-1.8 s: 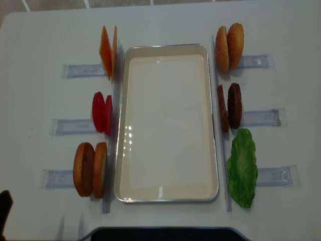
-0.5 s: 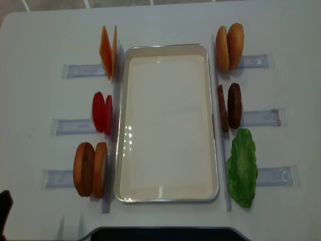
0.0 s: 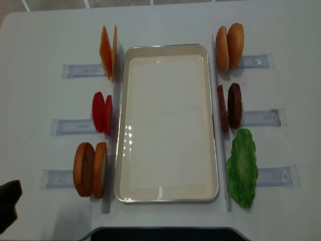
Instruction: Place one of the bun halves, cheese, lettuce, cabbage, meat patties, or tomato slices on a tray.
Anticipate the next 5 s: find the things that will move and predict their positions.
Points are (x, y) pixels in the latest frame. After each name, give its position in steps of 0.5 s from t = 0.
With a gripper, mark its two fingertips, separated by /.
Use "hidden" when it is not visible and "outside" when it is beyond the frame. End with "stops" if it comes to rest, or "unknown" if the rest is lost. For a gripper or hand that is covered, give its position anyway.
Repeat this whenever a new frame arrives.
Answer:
black robot gripper: (19, 183)/(5, 189) (32, 164)/(14, 176) (43, 152)/(22, 158) (46, 153)/(25, 159) (49, 152)/(29, 159) (52, 152)/(32, 159) (55, 151)/(36, 159) (58, 152)/(39, 160) (67, 153)/(49, 160) (81, 155)/(63, 160) (97, 160)/(79, 164)

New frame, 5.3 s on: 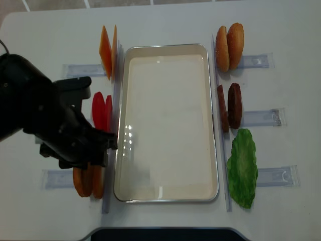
bun half with pale cut face: (100, 170) (100, 170) (99, 170) (117, 153) (146, 135) (167, 141) (173, 147) (173, 147) (172, 145) (172, 145) (170, 149)
black robot gripper: (105, 164)/(87, 167) (109, 163)/(91, 166) (104, 163)/(91, 164) (118, 146)/(108, 149) (143, 126)/(135, 132) (164, 133)/(157, 138) (171, 139)/(164, 144) (171, 139)/(164, 144) (171, 138)/(164, 142) (171, 139)/(164, 143) (165, 143)/(156, 147)

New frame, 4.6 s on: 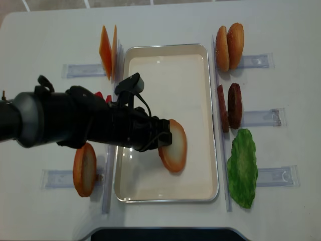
bun half with pale cut face: (173, 146) (169, 150) (166, 154) stops
black robot gripper: (171, 139)/(164, 143) (162, 144)/(154, 148) (154, 149)/(144, 153) (132, 130)/(117, 132) (93, 112)/(74, 113) (53, 111)/(31, 113) (34, 132)/(15, 136) (22, 168)/(6, 186) (20, 188)/(5, 196) (17, 189)/(3, 196) (14, 190)/(1, 197)

